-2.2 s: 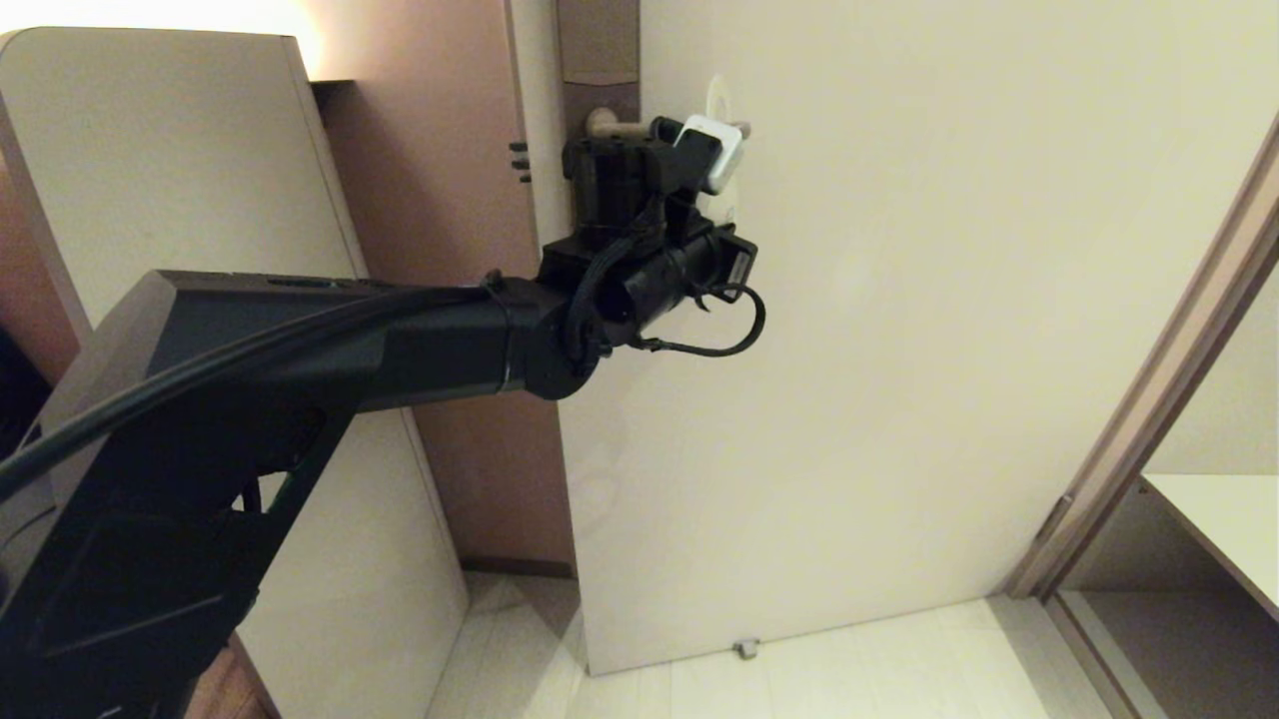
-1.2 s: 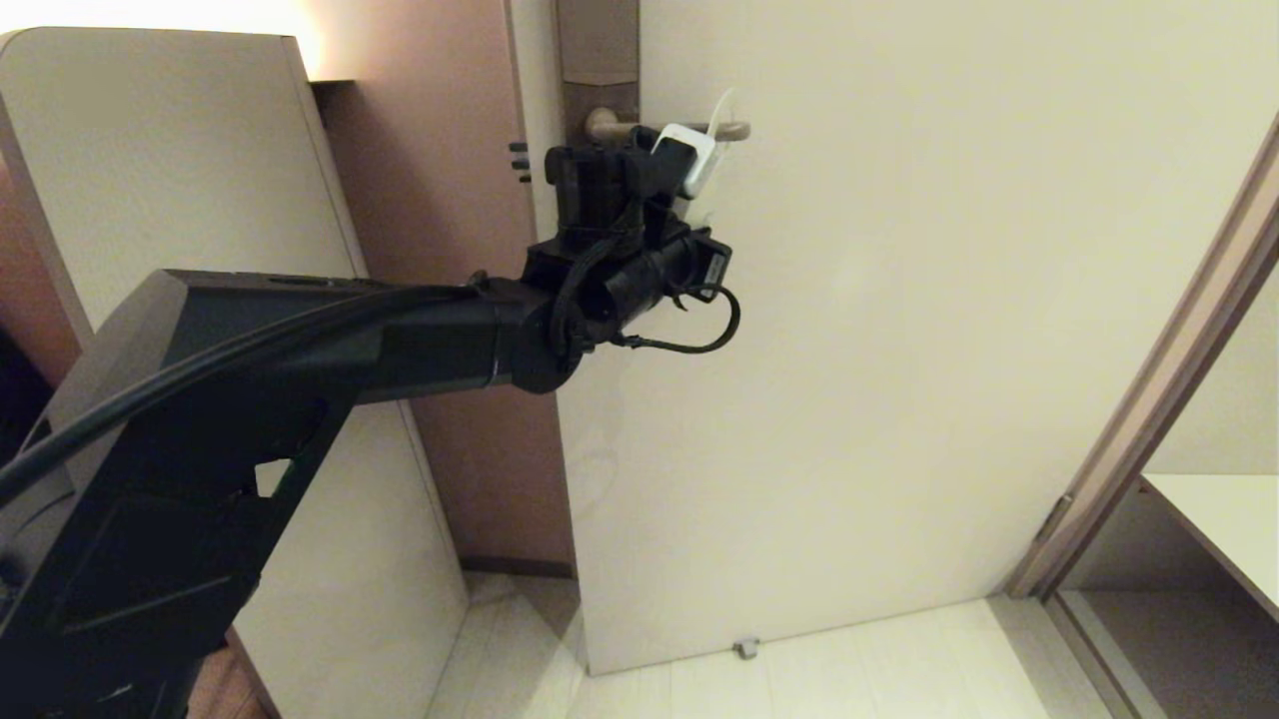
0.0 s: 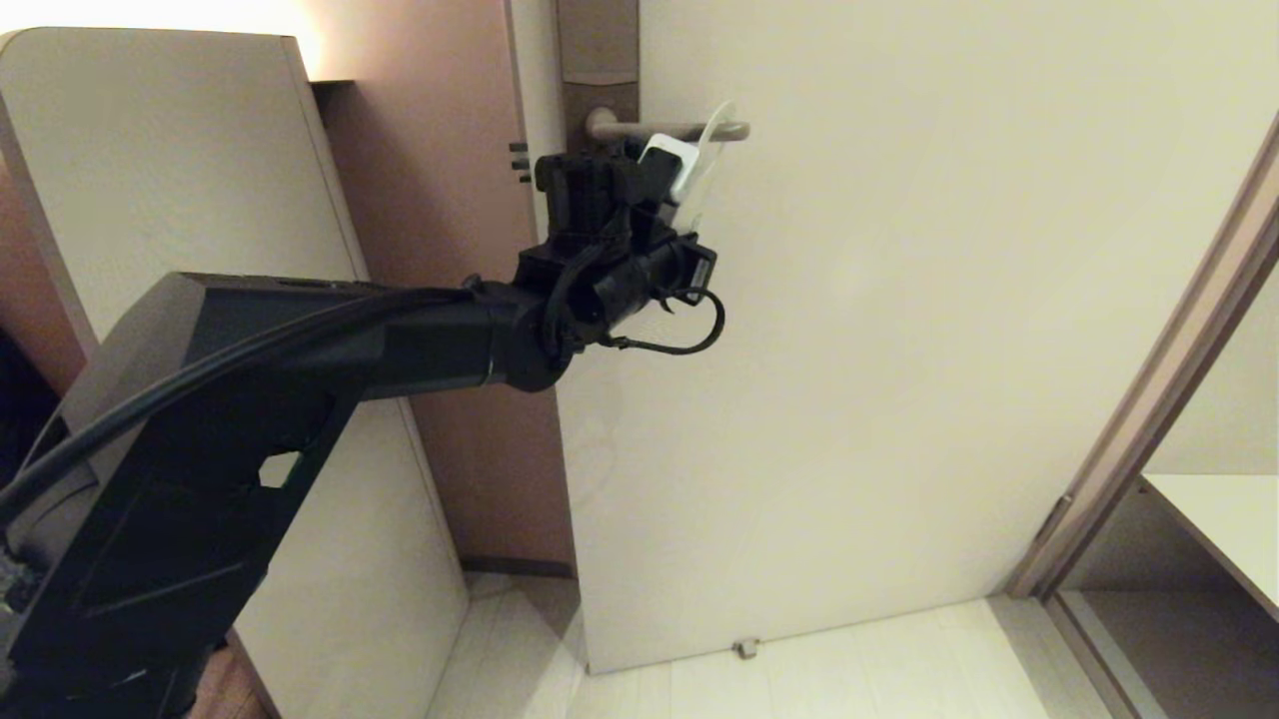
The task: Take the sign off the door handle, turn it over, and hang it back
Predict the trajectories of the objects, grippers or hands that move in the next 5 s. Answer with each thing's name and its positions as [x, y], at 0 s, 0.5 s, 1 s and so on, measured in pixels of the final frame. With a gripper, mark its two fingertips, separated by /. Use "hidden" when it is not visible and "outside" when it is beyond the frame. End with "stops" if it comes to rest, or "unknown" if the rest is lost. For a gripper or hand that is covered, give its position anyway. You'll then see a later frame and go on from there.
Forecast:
robot's left gripper: [708, 226]/[711, 227] [712, 220]/[715, 221] [707, 218]/[710, 219] [723, 221]/[726, 222] [723, 222]/[725, 224] [711, 214]/[714, 215] [714, 226]/[717, 227] [708, 235]/[711, 236] [710, 227]/[713, 229] [726, 215]/[729, 216] [759, 214]/[762, 215]

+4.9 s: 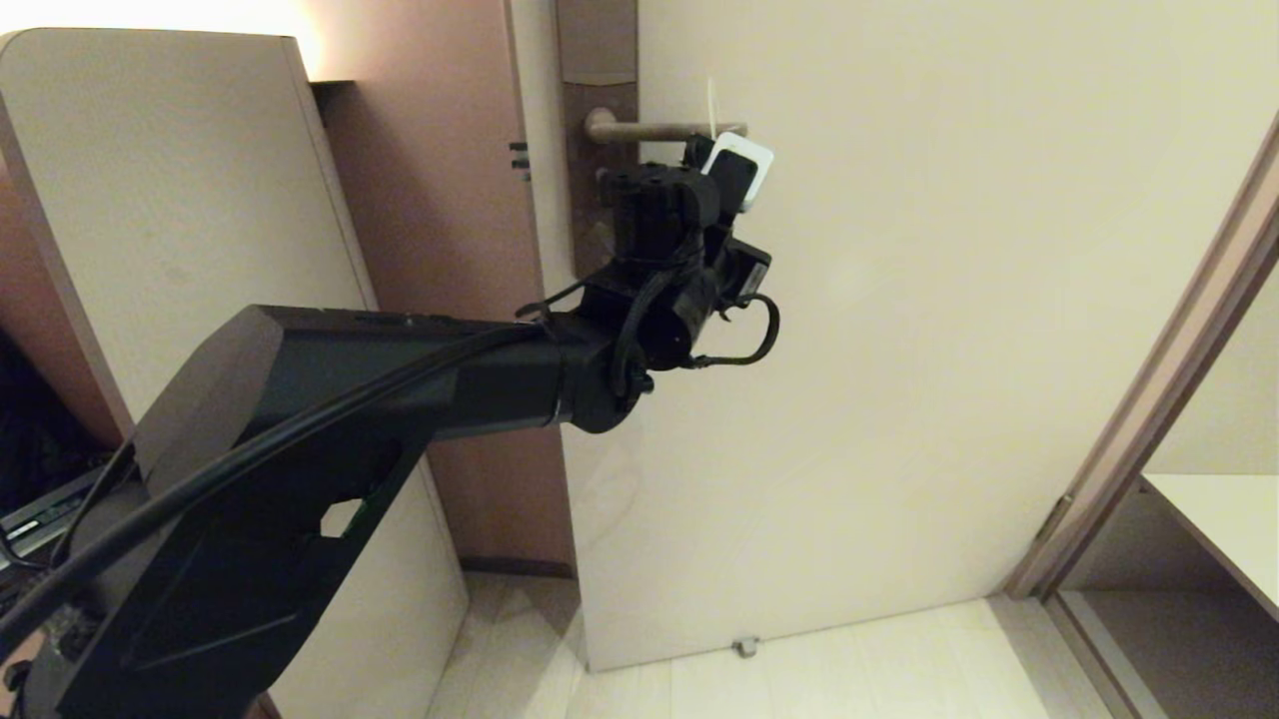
white door hanger sign: [713, 174] [723, 173] [733, 172] [739, 175] [757, 184] [834, 210] [853, 195] [870, 171] [863, 210] [849, 265] [832, 315]
robot's left gripper: [749, 213]/[752, 215] [778, 214]/[781, 216] [765, 212]/[768, 213] [737, 211]/[740, 212] [755, 220]/[758, 221] [821, 245]/[824, 246] [853, 239]/[856, 240] [870, 230]/[873, 232] [872, 300]/[875, 302] [876, 347]/[879, 350] [864, 420]/[867, 424]

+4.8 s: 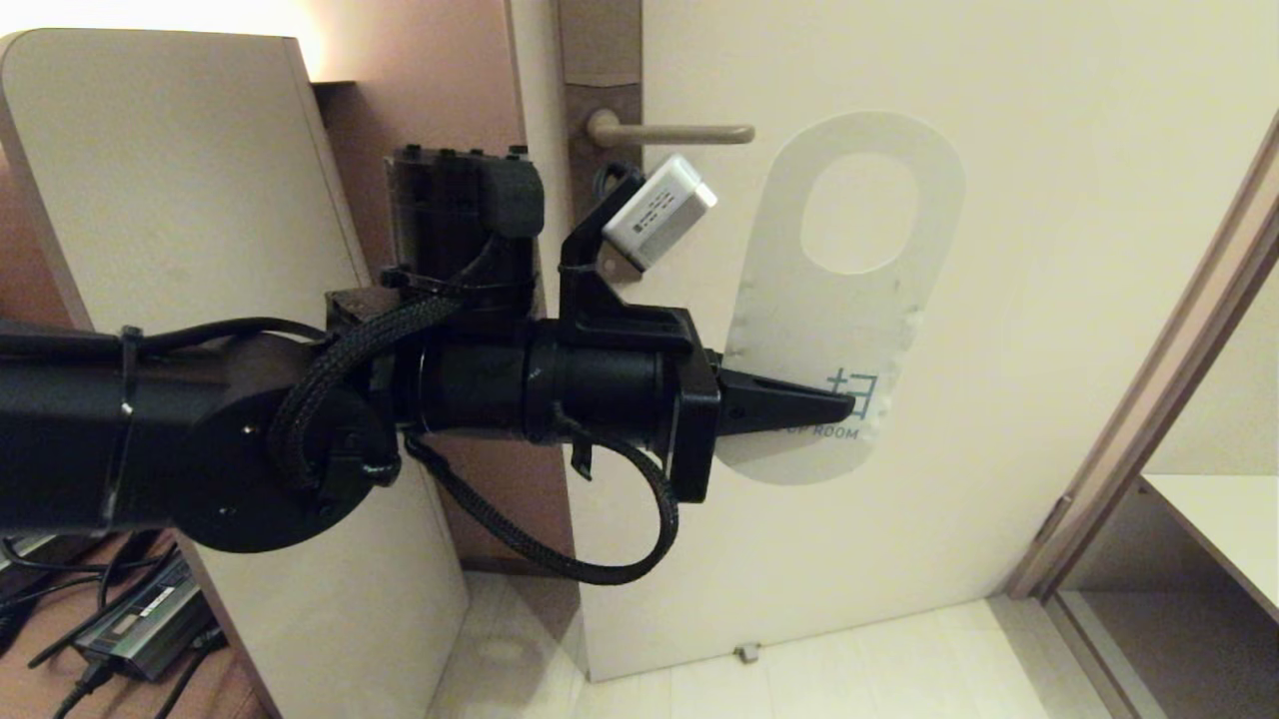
white door hanger sign: [841, 298] [819, 336] [807, 318] [807, 306] [820, 265] [836, 254] [853, 248] [859, 244] [863, 244] [869, 247] [877, 252]
robot's left gripper: [872, 391]/[875, 395] [851, 429]/[854, 433] [846, 406]/[849, 409] [847, 396]/[849, 399] [866, 359]/[869, 362] [884, 355]/[887, 358] [899, 356]/[903, 359] [903, 356]/[907, 359] [905, 355]/[908, 359] [913, 360]/[917, 363] [922, 366]/[926, 370]
robot's right gripper: outside outside outside outside [1139, 471]/[1139, 470] [972, 463]/[969, 439] [899, 502]/[898, 439] [840, 473]/[848, 405] [801, 469]/[813, 393] [779, 460]/[792, 380] [769, 463]/[783, 382]

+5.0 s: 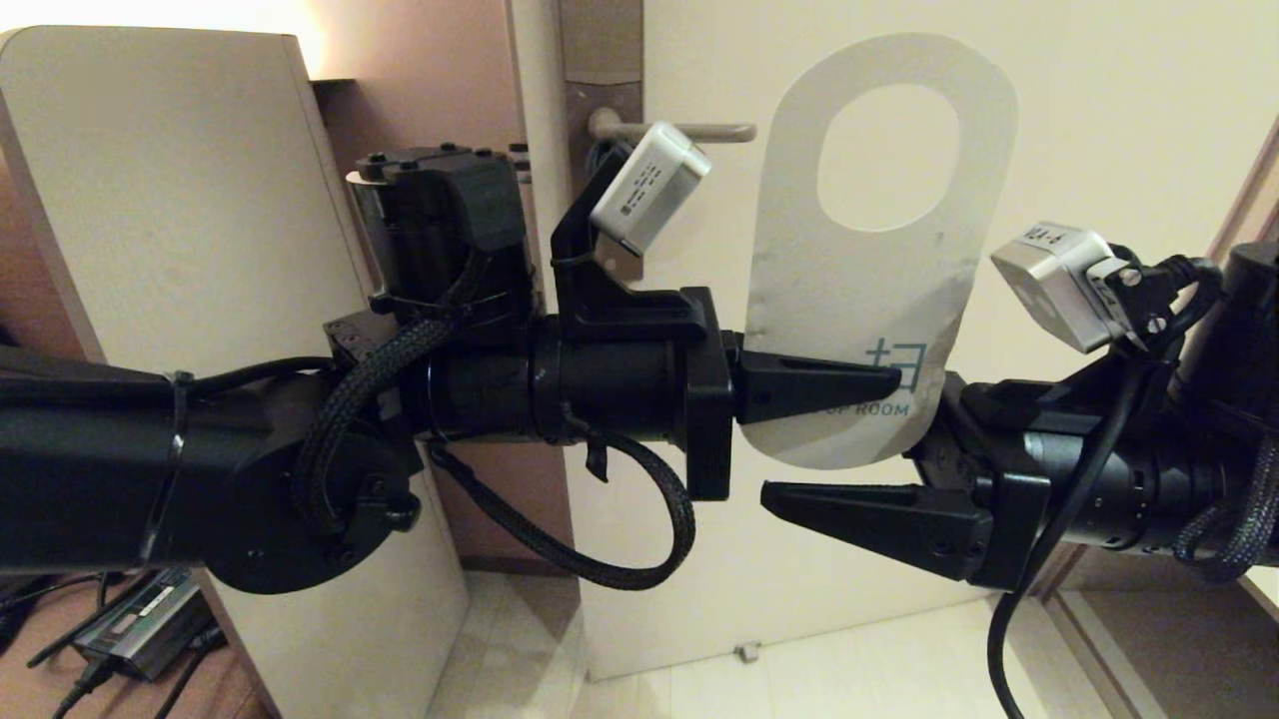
white door hanger sign: [877, 252] [882, 259] [878, 266] [876, 265] [876, 260] [865, 264] [859, 273] [851, 283] [854, 279] stops
robot's left gripper: [922, 366]/[926, 370] [928, 371]/[932, 375] [917, 389]/[921, 393] [918, 386]/[921, 390] [920, 383]/[923, 386] [928, 396]/[932, 400] [925, 406]/[949, 437] [893, 375]/[972, 474] [787, 338]/[857, 430] [734, 324]/[800, 420] [697, 351]/[742, 444]
robot's right gripper: [769, 463]/[783, 382] [767, 459]/[782, 379] [764, 444]/[781, 368] [765, 450]/[781, 373] [772, 418]/[775, 403] [772, 416]/[772, 414] stops

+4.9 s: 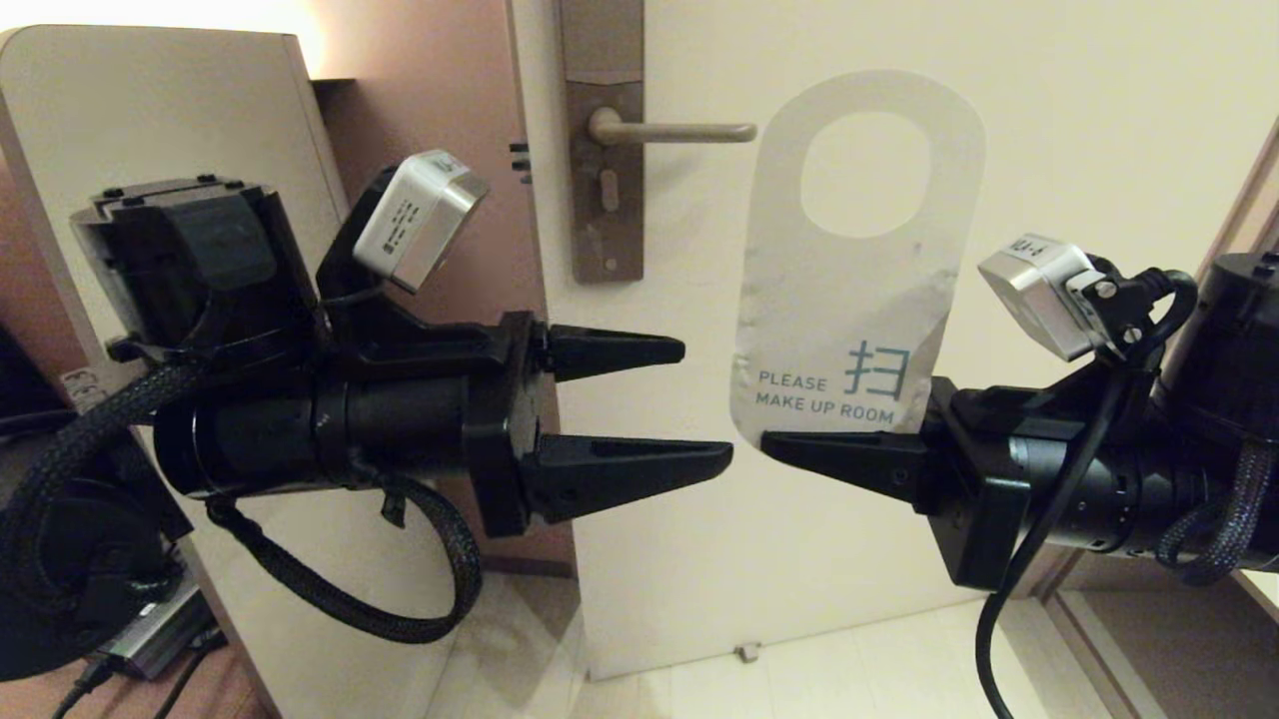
white door hanger sign: [857, 274] [867, 269] [953, 270] [1058, 272] [1157, 296] [1242, 353] [1272, 397] [1277, 431] [1277, 461] [1276, 526] [1273, 639]
robot's left gripper: [701, 343]/[753, 445] [666, 384]/[669, 392] [578, 356]/[579, 358] [470, 350]/[471, 352] [349, 379]/[351, 380] [250, 424]/[253, 424] [201, 525]/[203, 526] [181, 637]/[184, 637] outside outside outside
robot's right gripper: [775, 419]/[775, 417] [783, 410]/[784, 408] [828, 369]/[829, 368] [924, 362]/[926, 361] [1068, 382]/[1070, 381] [1151, 448]/[1153, 448] [1188, 492]/[1191, 491] [1200, 526]/[1202, 525] [1215, 541]/[1217, 540] [1219, 590]/[1222, 590] [1247, 697]/[1250, 697]

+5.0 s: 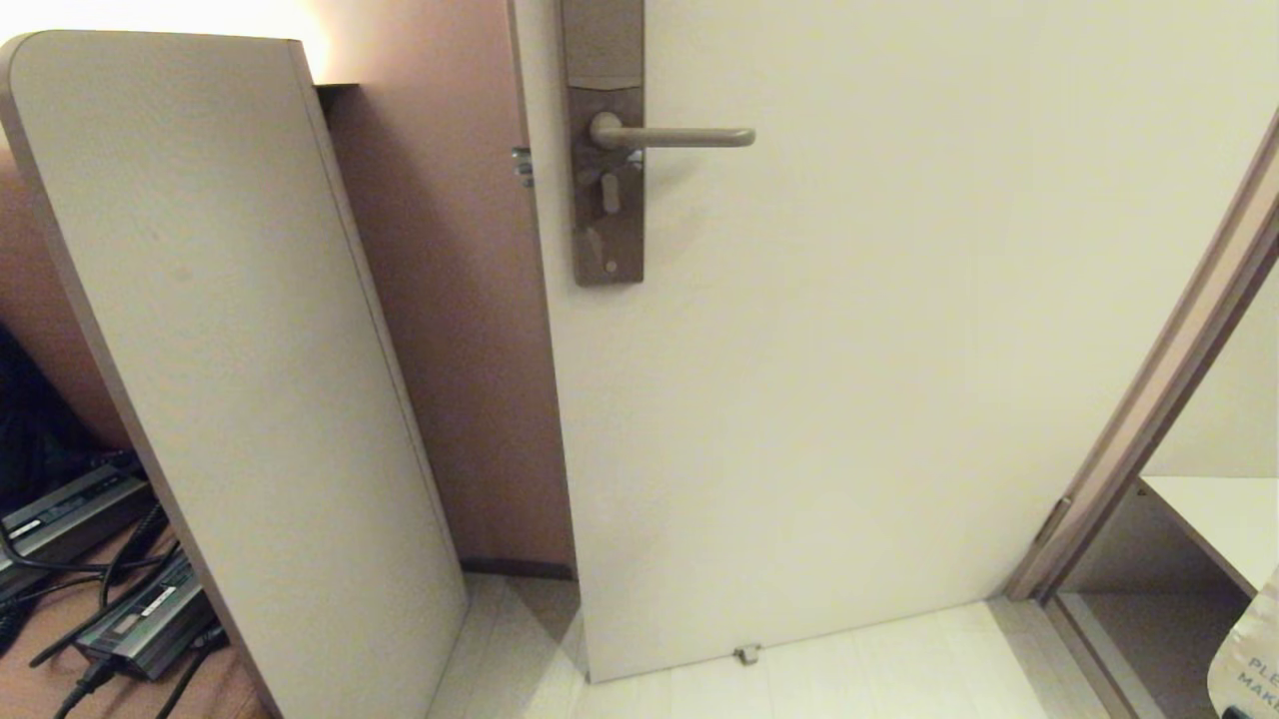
robot's right gripper: [1247, 697]/[1250, 697] outside outside outside outside outside stops

